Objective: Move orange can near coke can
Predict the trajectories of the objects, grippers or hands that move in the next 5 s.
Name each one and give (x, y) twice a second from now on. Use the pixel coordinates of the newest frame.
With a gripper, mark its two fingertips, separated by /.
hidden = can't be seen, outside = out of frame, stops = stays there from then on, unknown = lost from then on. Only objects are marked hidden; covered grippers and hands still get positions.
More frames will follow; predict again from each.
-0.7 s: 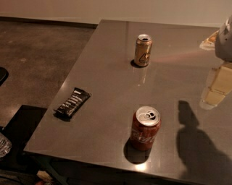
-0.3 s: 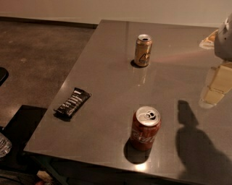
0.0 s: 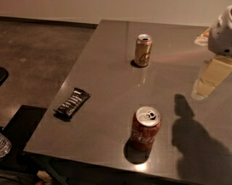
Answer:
orange can: (143, 51) (143, 51) (143, 51) (143, 51) (143, 51) (143, 51) (143, 51) (144, 55) (146, 58) (149, 65) (156, 79)
robot gripper: (196, 97)/(196, 42) (176, 81)/(183, 36) (160, 70)/(171, 34) (146, 63)/(160, 33) (138, 59)/(154, 33) (136, 57)/(149, 35) (137, 52)/(143, 42) (141, 56)/(145, 44) (144, 59)/(148, 46) (149, 67)/(151, 50) (159, 83)/(156, 62)

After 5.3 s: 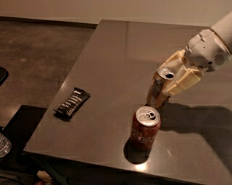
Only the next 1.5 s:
orange can: (161, 89) (164, 99) (164, 107) (163, 111)
robot gripper: (165, 93)/(159, 70) (169, 105)/(159, 80) (169, 114)/(157, 88) (170, 119)/(156, 93)

